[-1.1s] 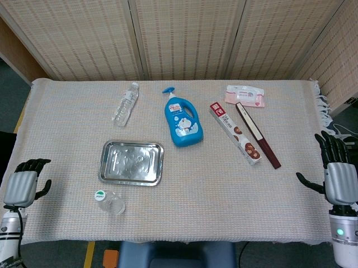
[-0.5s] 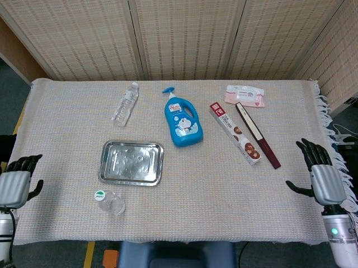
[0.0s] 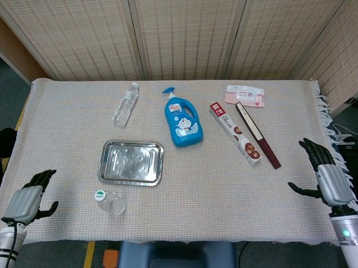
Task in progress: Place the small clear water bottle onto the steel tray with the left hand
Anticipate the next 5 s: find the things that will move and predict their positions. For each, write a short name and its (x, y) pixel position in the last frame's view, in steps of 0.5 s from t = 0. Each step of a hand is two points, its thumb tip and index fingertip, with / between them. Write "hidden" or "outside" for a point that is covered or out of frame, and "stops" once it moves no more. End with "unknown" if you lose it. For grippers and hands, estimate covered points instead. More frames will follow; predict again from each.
clear bottle with green-white cap: (110, 203) (110, 203) (112, 202) (117, 199) (113, 188) (98, 161) (89, 141) (89, 140) (89, 143) (87, 142) (83, 130)
left robot hand: (57, 202)/(56, 170) (89, 207)/(86, 176) (110, 212)/(110, 180) (123, 207)/(120, 175) (119, 194)/(115, 166) (103, 167)/(99, 147) (95, 141)/(81, 124) (95, 140)/(81, 123) (97, 145)/(86, 127) (96, 143)/(85, 125) (92, 133)/(83, 114)
right robot hand: (289, 183)/(299, 141) (294, 180)/(308, 138) (294, 181)/(309, 139) (293, 181)/(306, 139) (292, 181)/(304, 139) (291, 181)/(302, 139) (289, 183)/(298, 141) (288, 183)/(297, 141) (287, 183)/(297, 142) stops

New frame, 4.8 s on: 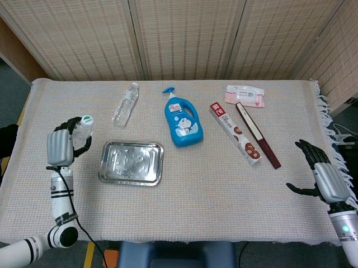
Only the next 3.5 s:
clear bottle with green-white cap: (81, 134) (86, 125) (98, 142) (110, 148) (116, 151) stops
left robot hand: (90, 137)/(82, 118) (95, 128)/(86, 108) (104, 141)/(88, 127) (112, 142)/(95, 133) (120, 146)/(103, 137) (123, 149)/(104, 129) (120, 153)/(104, 129) (110, 156)/(100, 128)
right robot hand: (286, 184)/(295, 142) (286, 185)/(294, 143) (284, 186)/(292, 144) (284, 186)/(291, 145) stops

